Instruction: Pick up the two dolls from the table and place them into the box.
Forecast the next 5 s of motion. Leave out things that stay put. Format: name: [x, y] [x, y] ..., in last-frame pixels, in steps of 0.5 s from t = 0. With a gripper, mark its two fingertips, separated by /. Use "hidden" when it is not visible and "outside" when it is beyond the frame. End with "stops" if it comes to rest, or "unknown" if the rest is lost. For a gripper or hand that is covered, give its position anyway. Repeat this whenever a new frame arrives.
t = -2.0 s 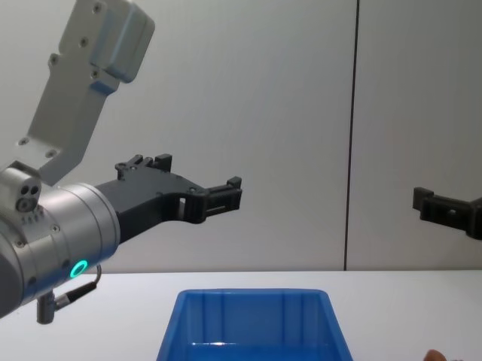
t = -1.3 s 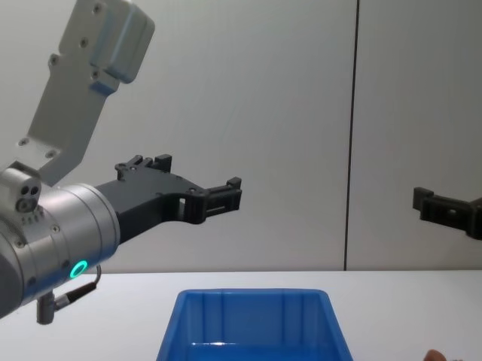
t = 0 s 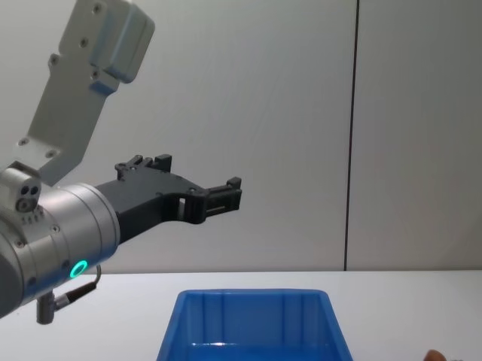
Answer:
pink toy pig: hidden hidden hidden hidden hidden hidden hidden [476, 226] [429, 181] [342, 186] [305, 225]
right gripper: outside outside outside outside outside outside outside [466, 250]/[480, 248] [412, 204]/[432, 202] [329, 210]/[348, 209] [294, 250]/[312, 245]

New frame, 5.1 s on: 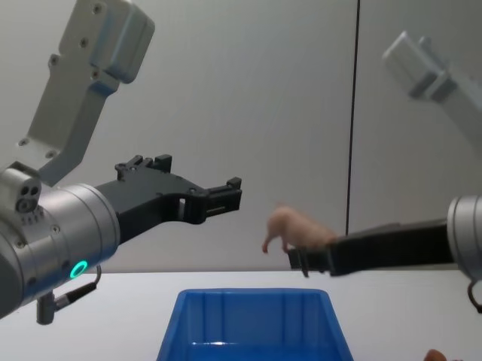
pink toy pig: [300, 234] [320, 270] [323, 275] [314, 287] [309, 325] hidden hidden hidden hidden hidden hidden
right gripper: [290, 259]/[307, 254] [310, 295]/[328, 287] [313, 300]/[331, 292] [304, 304]/[325, 294] [296, 310]/[333, 293] [290, 308]/[344, 284] [343, 281]/[394, 267] outside outside outside outside

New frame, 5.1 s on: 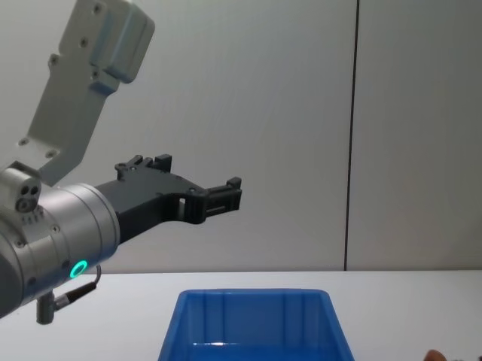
brown toy animal: [440, 359] [440, 359] [440, 359] [427, 359] [415, 359] [413, 347] [399, 318] [358, 294] [316, 270] [259, 359] [243, 359]
right gripper: outside outside [441, 359]/[473, 359] [428, 359]/[453, 359] [417, 359]/[439, 359] [407, 351]/[432, 345] [384, 323]/[413, 308] [341, 291]/[373, 278] [298, 259]/[332, 248] [262, 289]/[309, 268] [280, 264]/[332, 244]

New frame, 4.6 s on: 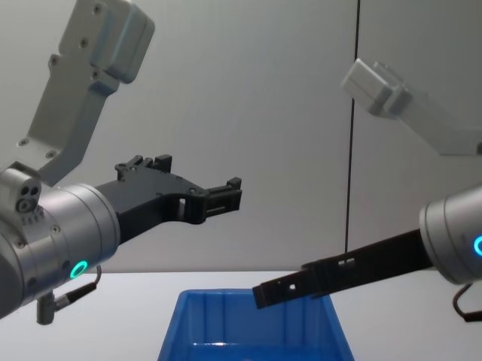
left gripper: [236, 191]/[166, 165] [236, 191]/[166, 165] [237, 194]/[167, 168] [194, 232]/[123, 210] [152, 281]/[79, 265] [125, 334]/[55, 323] [123, 354]/[57, 343] outside outside outside outside
right gripper: [256, 298]/[305, 275] [286, 255]/[339, 236] [371, 216]/[426, 203] outside outside outside outside outside outside outside outside

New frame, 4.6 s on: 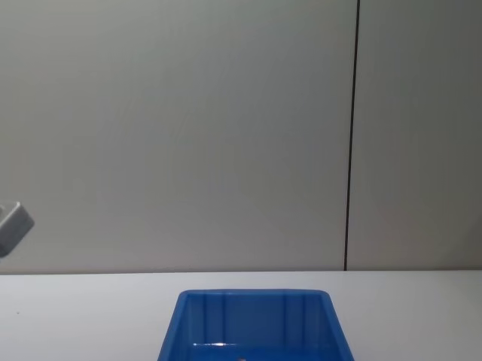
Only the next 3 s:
round blue toy: hidden hidden [140, 237] [179, 230] [247, 276] [289, 353] [287, 350]
left gripper: outside outside [157, 241]/[139, 235] [194, 233]/[180, 229] [258, 231]/[243, 230] [294, 236]/[268, 235] [290, 226]/[254, 225]

